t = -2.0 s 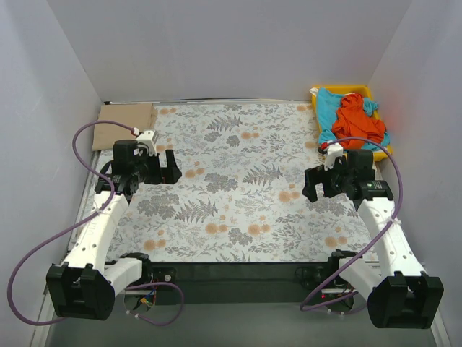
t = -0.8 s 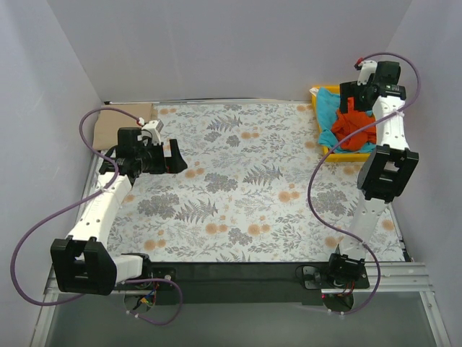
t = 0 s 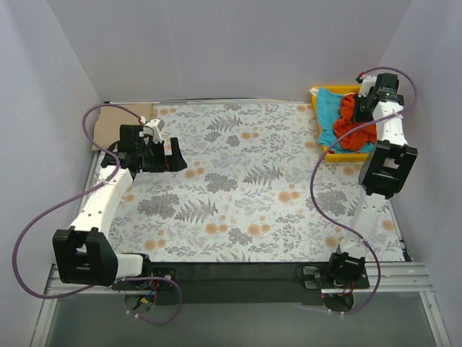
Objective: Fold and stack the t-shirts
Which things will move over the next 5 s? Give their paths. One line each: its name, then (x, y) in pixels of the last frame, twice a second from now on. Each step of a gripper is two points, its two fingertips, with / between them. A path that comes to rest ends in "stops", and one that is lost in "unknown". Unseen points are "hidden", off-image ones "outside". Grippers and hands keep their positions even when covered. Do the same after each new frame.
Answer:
orange t-shirt: (357, 123) (369, 88) (306, 116) (263, 159) (237, 189) (237, 189) (237, 189) (234, 187) (227, 184) (225, 180) (225, 168)
robot's left gripper: (172, 173)/(188, 156) (172, 162)/(187, 145) (171, 152)/(185, 134) (169, 147)/(181, 127) (177, 157)/(189, 141) (203, 178)/(215, 174) (217, 178)/(224, 176) (220, 179)/(220, 179) (194, 151)/(194, 151) (186, 151)/(186, 151) (173, 140)/(173, 140)
robot's right gripper: (354, 119)/(354, 119) (381, 58)/(381, 58) (332, 51)/(332, 51) (263, 102)/(263, 102) (251, 167)/(263, 147) (279, 191)/(289, 182) (282, 193)/(289, 189) (284, 192)/(290, 189) (279, 168)/(287, 163) (274, 186)/(278, 183) (285, 175)/(285, 175)

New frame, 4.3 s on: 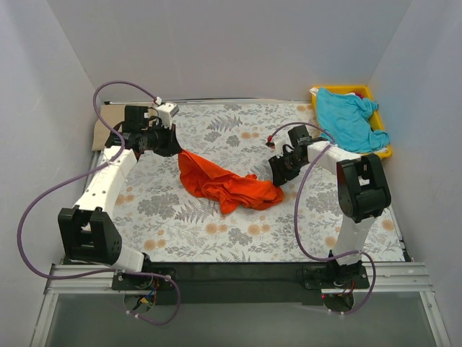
orange t-shirt: (225, 184) (225, 172) (225, 160) (224, 148) (226, 131) (227, 114) (226, 99) (224, 85) (223, 80) (225, 121) (225, 140)
robot's left gripper: (186, 151)/(186, 151) (176, 142)/(176, 142) (149, 132)/(149, 132) (133, 106)/(133, 106) (113, 63)/(113, 63) (88, 59)/(88, 59) (93, 51)/(93, 51) (111, 29)/(111, 29) (116, 57)/(116, 57) (143, 142)/(143, 142) (142, 173)/(142, 173)
robot's right gripper: (274, 185)/(279, 182) (284, 179)/(284, 179) (307, 142)/(307, 142) (322, 117)/(322, 117) (340, 73)/(340, 73) (363, 63)/(363, 63) (341, 58)/(341, 58) (323, 32)/(323, 32) (323, 41)/(323, 41) (305, 128)/(305, 128) (308, 156)/(308, 156)

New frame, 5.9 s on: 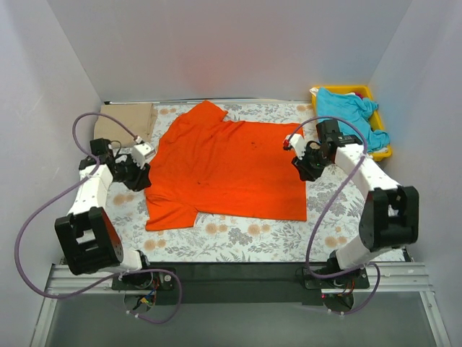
orange t-shirt: (221, 168) (222, 174) (223, 179) (224, 182) (224, 182) (224, 182) (224, 182) (224, 181) (224, 181) (225, 188) (227, 195)
robot's left gripper: (152, 187)/(156, 187) (156, 194)/(158, 194) (154, 224)/(157, 224) (156, 119)/(163, 114) (169, 117)/(175, 110) (180, 118)/(187, 111) (188, 120)/(196, 114) (189, 116)/(189, 116) (182, 107)/(182, 107) (174, 124)/(174, 124) (176, 174)/(176, 174)
robot's right gripper: (301, 178)/(303, 174) (297, 190)/(299, 187) (305, 195)/(307, 191) (295, 128)/(301, 123) (292, 128)/(298, 125) (289, 123)/(298, 119) (290, 128)/(296, 126) (290, 127)/(290, 127) (293, 117)/(293, 117) (299, 127)/(299, 127) (299, 157)/(300, 156)

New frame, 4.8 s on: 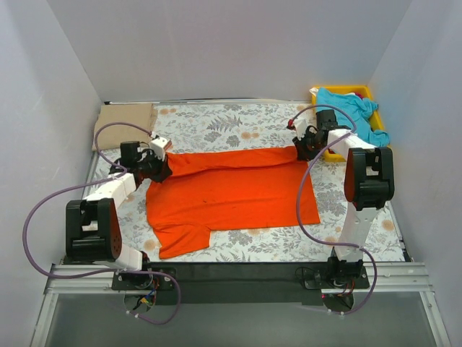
robot's left gripper: (176, 174)/(176, 174) (173, 162)/(178, 161) (195, 166)/(200, 164) (203, 169)/(203, 169) (207, 187)/(208, 187) (193, 182)/(197, 182) (175, 180)/(180, 177) (174, 178)/(178, 176) (177, 183)/(177, 183) (174, 207)/(174, 207) (181, 184)/(188, 183)
robot's right gripper: (299, 157)/(300, 156) (297, 154)/(302, 148) (295, 151)/(300, 146) (297, 157)/(303, 152) (302, 160)/(305, 157) (301, 158)/(304, 155) (264, 158)/(267, 155) (267, 161)/(269, 158) (271, 162)/(273, 160) (280, 167)/(282, 165) (286, 161)/(289, 159)

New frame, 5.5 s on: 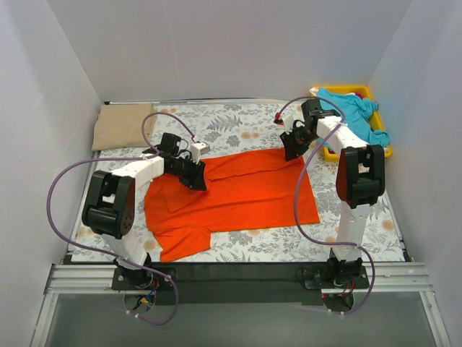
orange t-shirt: (227, 198) (224, 194) (222, 190) (222, 182) (222, 174) (222, 173) (222, 173) (222, 173) (225, 171) (227, 168) (227, 165)
robot's left gripper: (206, 190)/(210, 189) (184, 178)/(188, 176) (176, 155)/(179, 153) (178, 150)/(186, 145) (165, 212)/(173, 213) (159, 230)/(168, 233) (159, 233)/(167, 236) (162, 234)/(162, 234) (163, 216)/(163, 216) (169, 166)/(169, 166) (173, 152)/(173, 152)
robot's right gripper: (286, 159)/(288, 157) (286, 156)/(288, 155) (287, 154)/(289, 152) (284, 148)/(295, 139) (290, 193)/(294, 183) (299, 208)/(302, 200) (303, 204)/(304, 203) (304, 203)/(304, 203) (311, 201)/(311, 201) (307, 172)/(307, 172) (302, 166)/(302, 166)

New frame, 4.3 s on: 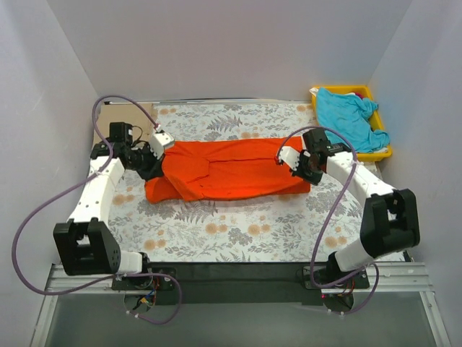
robot's left gripper: (167, 179)/(167, 179) (172, 156)/(172, 156) (171, 148)/(171, 148) (169, 152)/(174, 151) (191, 166)/(196, 165) (193, 174)/(195, 174) (195, 175)/(197, 175) (199, 163)/(199, 163) (202, 149)/(208, 147) (185, 155)/(191, 152) (162, 184)/(168, 181)
robot's right gripper: (308, 180)/(308, 180) (303, 166)/(303, 166) (301, 163)/(301, 163) (298, 164)/(302, 156) (296, 154)/(301, 146) (297, 160)/(301, 152) (298, 160)/(303, 153) (299, 162)/(304, 156) (299, 165)/(304, 159) (296, 175)/(300, 169) (296, 181)/(298, 177)

